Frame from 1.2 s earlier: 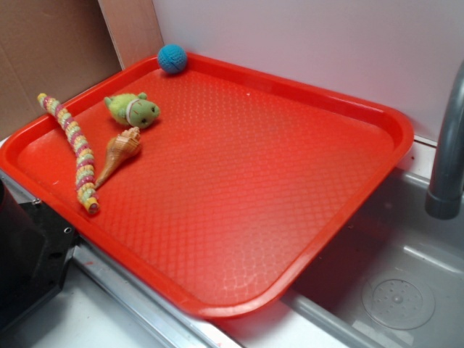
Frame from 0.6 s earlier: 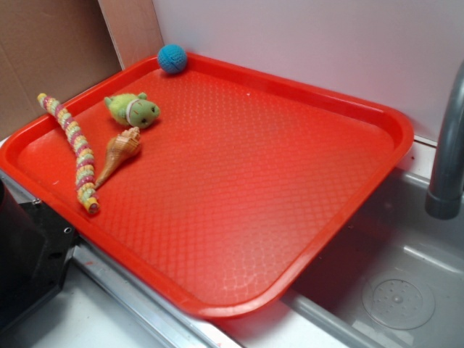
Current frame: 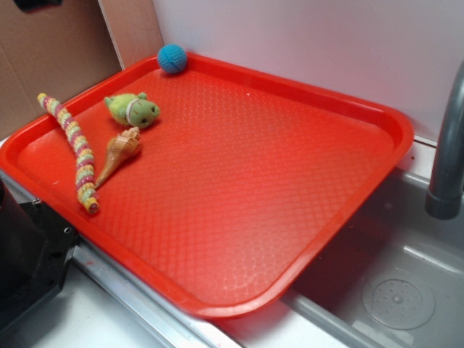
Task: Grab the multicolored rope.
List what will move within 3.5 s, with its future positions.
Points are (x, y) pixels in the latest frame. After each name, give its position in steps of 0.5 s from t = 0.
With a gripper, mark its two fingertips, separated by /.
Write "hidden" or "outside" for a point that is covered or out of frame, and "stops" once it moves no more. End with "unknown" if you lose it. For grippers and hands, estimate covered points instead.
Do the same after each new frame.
multicolored rope: (80, 146) (80, 146) (80, 146) (80, 146) (83, 144) (64, 116) (53, 79) (54, 37)
robot's right gripper: outside/(41, 5) outside/(55, 63) (31, 120)/(83, 103) (52, 139)/(98, 125) (67, 135)/(89, 128) (57, 103)/(78, 100) (73, 46)/(93, 43) outside

